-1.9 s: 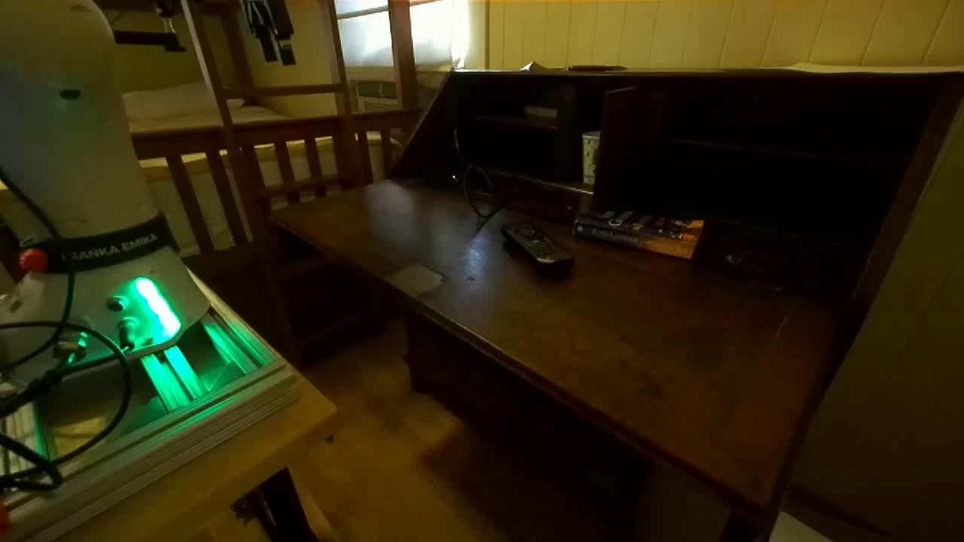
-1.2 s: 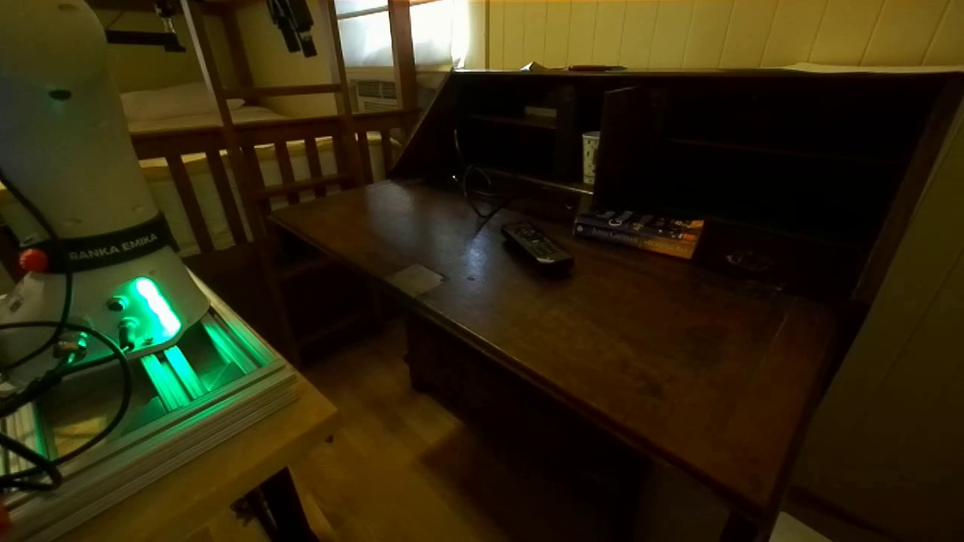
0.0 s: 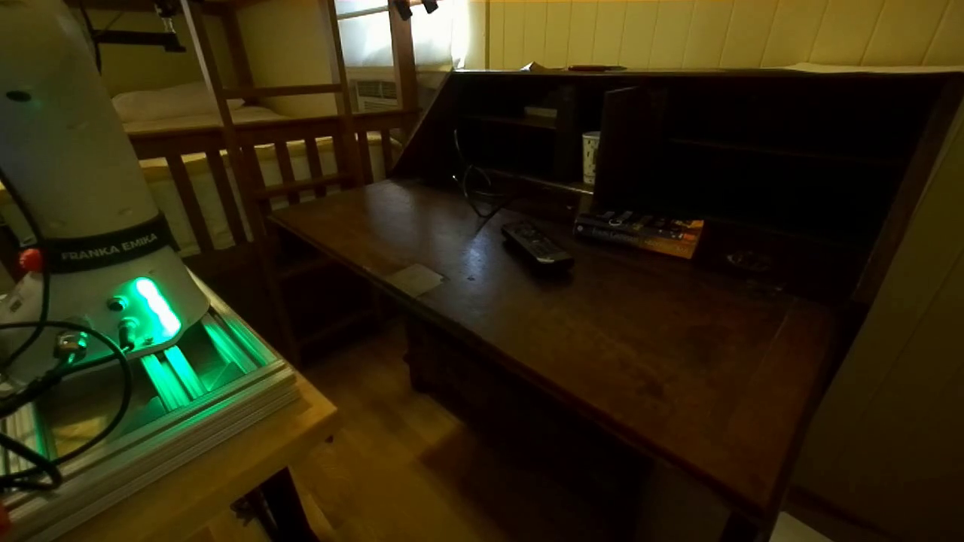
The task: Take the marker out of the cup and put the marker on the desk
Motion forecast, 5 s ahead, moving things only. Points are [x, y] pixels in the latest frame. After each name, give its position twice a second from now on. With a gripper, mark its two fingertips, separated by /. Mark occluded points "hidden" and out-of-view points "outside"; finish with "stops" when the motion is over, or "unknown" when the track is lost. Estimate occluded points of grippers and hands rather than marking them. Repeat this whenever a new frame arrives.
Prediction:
gripper: [433, 10]/[410, 18] [500, 36]/[476, 42] [529, 36]/[501, 45] [576, 56]/[544, 70] [582, 55]/[551, 68] [580, 73]/[549, 83] [578, 99]/[554, 111] [571, 131]/[547, 137] [564, 129]/[538, 133] [585, 99]/[558, 105] [606, 109]/[580, 114]

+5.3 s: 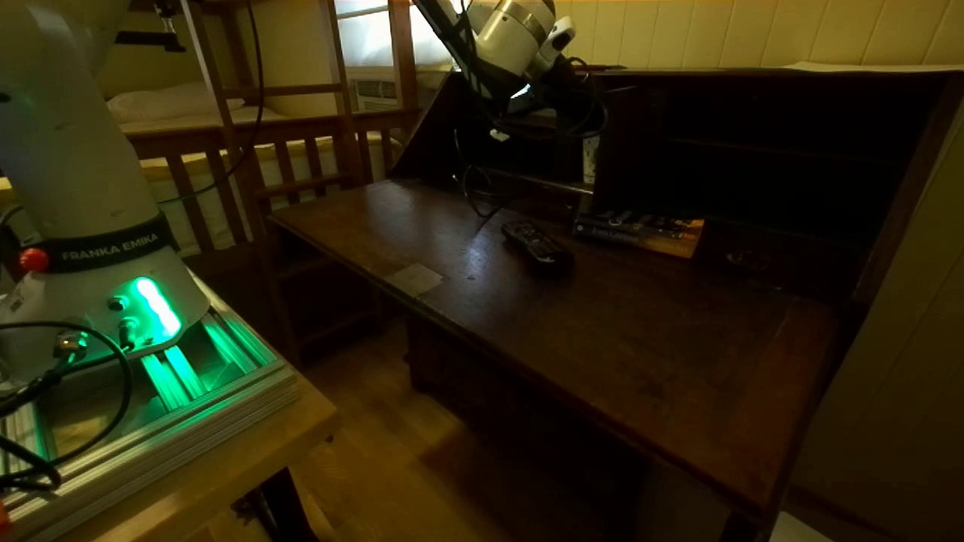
gripper: [609, 115]/[584, 121] [611, 126]/[584, 134] [627, 113]/[600, 122] [628, 111]/[602, 117] [621, 131]/[599, 131] [618, 133]/[596, 132] [618, 122]/[596, 122] [620, 128]/[599, 128] [623, 135]/[601, 136] [630, 132]/[607, 134] [631, 134]/[617, 136]

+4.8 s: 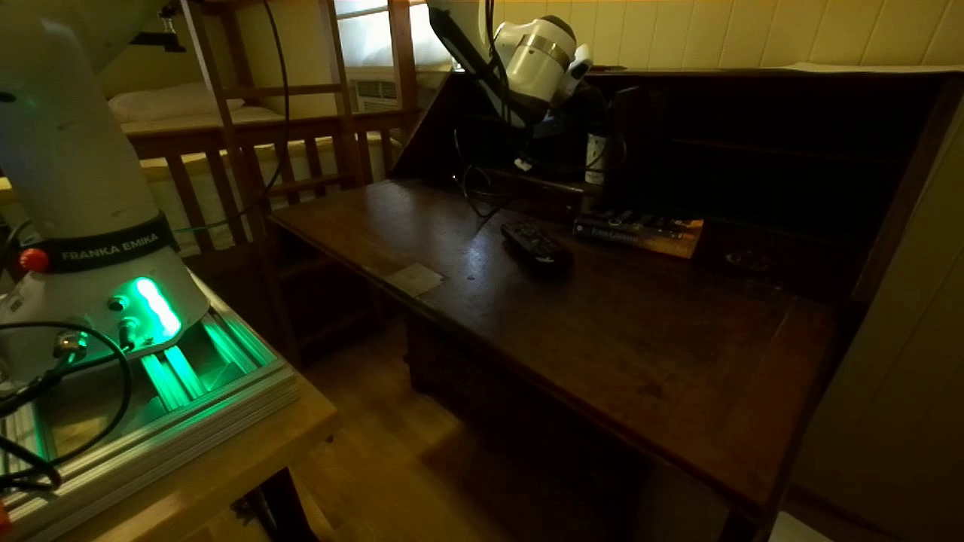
patterned white paper cup: [602, 160] [610, 162] [595, 168] [577, 172] stops
marker: hidden hidden [594, 156] [578, 147] [577, 115] [588, 62] [599, 9] hidden [700, 0] [687, 20] [672, 44]
gripper: [632, 134]/[613, 137] [627, 130]/[620, 132] [613, 123]/[607, 125] [591, 116]/[586, 118] [591, 81]/[585, 84] [584, 44]/[577, 47] outside outside outside outside [667, 11]/[657, 23]

